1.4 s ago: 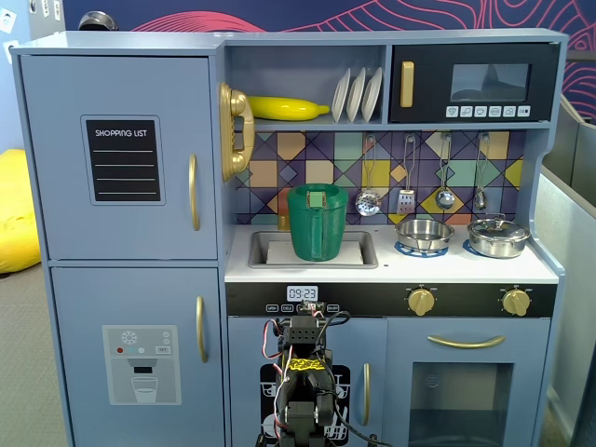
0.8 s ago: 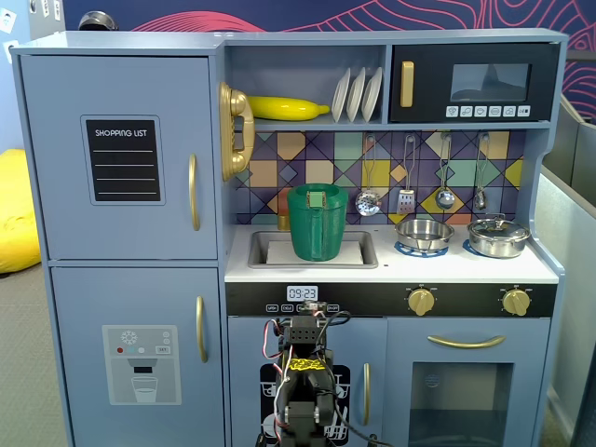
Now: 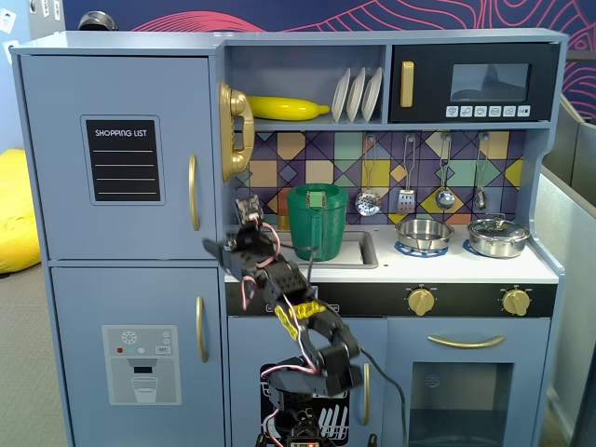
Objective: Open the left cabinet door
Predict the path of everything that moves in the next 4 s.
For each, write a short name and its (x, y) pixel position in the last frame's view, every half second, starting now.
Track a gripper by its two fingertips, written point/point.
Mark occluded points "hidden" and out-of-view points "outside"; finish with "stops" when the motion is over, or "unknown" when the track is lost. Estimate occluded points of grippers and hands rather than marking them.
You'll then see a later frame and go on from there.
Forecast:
blue cabinet door with shopping list: (123, 157) (122, 159) (118, 164) (112, 168) (109, 169) (92, 174) (78, 179) stops
gripper: (227, 238)/(216, 241) (201, 197)/(190, 201) (159, 207)/(149, 213) (180, 228)/(173, 233) (213, 216)/(213, 217) (149, 227)/(148, 228) (183, 251)/(183, 251) (306, 362)/(305, 362) (311, 400)/(310, 399)

